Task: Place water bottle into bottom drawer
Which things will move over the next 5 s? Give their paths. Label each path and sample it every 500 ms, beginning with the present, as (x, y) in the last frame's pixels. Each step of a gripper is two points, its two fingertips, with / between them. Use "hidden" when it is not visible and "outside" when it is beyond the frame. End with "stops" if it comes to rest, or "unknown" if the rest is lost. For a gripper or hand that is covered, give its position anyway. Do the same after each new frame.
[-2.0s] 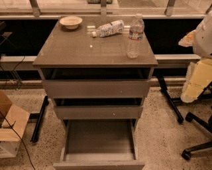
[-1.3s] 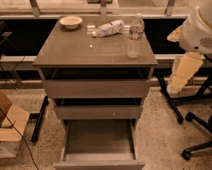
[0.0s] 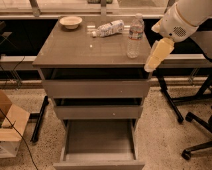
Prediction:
clear water bottle with red-trimmed label: (135, 38) (135, 38) (135, 38) (135, 38) (135, 38) (133, 37) (130, 37) (129, 43) (127, 60) (123, 77) (113, 97)
robot gripper with yellow fingers: (148, 69)/(148, 62) (140, 65)/(141, 58) (136, 60)/(137, 53) (133, 55)/(135, 48) (132, 49)/(134, 42) (125, 43)/(129, 36) (123, 40)/(126, 32) (122, 47)/(125, 39) (120, 64)/(122, 55) (115, 82)/(118, 72) (106, 101)/(109, 91)

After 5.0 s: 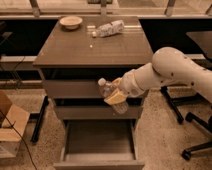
clear water bottle with red-trimmed label: (113, 97) (111, 101) (105, 110) (100, 122) (97, 135) (96, 141) (96, 142) (95, 142) (96, 142) (96, 144) (96, 148)
robot gripper with yellow fingers: (106, 101)/(109, 91) (104, 105)/(106, 96) (98, 113)/(101, 104) (94, 125)/(96, 116) (91, 137)/(93, 129) (91, 143)/(92, 135) (90, 144)/(92, 136) (89, 143)/(91, 137) (91, 144)/(92, 137) (91, 145)/(93, 139) (91, 149)/(93, 143)

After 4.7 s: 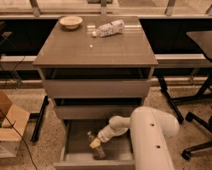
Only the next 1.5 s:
clear water bottle with red-trimmed label: (96, 145) (96, 149) (95, 152) (93, 155)
grey drawer: (100, 145) (100, 146) (100, 147) (99, 149)
robot gripper with yellow fingers: (91, 146)/(93, 140) (91, 150)/(92, 145) (89, 154)/(92, 148) (88, 157)/(90, 151)

